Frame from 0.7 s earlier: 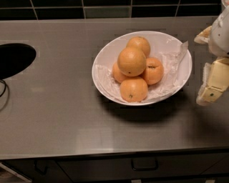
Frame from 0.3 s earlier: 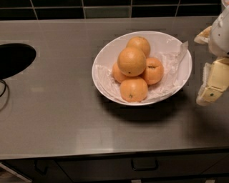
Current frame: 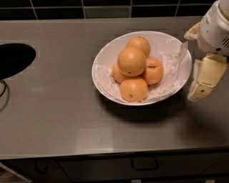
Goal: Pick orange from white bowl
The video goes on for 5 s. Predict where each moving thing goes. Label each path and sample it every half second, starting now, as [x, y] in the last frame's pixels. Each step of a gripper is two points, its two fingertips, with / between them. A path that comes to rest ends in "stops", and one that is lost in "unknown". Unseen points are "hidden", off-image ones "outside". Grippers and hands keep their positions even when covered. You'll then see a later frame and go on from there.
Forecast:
robot gripper: [185, 37]/[191, 100] [169, 32]/[180, 93] [152, 31]/[174, 88] [148, 30]/[172, 87] [139, 30]/[164, 84] [127, 31]/[153, 81] [120, 37]/[147, 80] [119, 41]/[145, 82] [118, 45]/[142, 81] [117, 47]/[140, 81] [115, 49]/[140, 82]

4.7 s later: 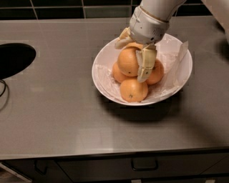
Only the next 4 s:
robot gripper: [116, 48]/[140, 81] [115, 49]/[140, 82] [114, 51]/[140, 83] [113, 52]/[140, 84] [113, 53]/[140, 84] [115, 57]/[138, 83] [117, 59]/[137, 82] [117, 58]/[137, 82] [120, 55]/[138, 80]

